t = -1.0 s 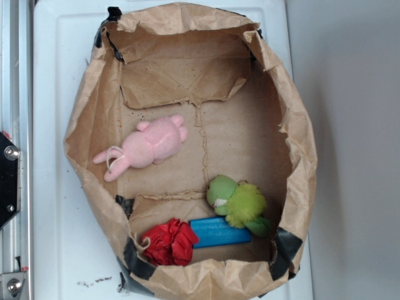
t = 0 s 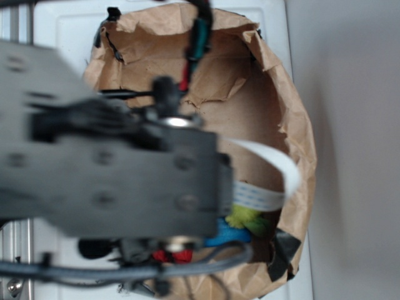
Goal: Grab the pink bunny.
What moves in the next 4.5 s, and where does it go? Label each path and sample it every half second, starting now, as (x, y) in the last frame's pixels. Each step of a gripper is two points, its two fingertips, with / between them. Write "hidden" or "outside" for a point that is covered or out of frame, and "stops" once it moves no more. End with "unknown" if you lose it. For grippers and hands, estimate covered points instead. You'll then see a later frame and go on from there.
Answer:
pink plush bunny: hidden (146, 145) (146, 145) (146, 145) (146, 145) (146, 144) (146, 144) (144, 148) (144, 146) (134, 156)
black robot gripper: (122, 166)/(125, 241) (149, 136)/(153, 208) (154, 124)/(159, 187) (154, 128)/(159, 189) (155, 129)/(159, 183) (157, 129)/(160, 177) (158, 130)/(161, 170) (156, 133)/(160, 173) (156, 127)/(160, 171) (142, 134)/(146, 180)

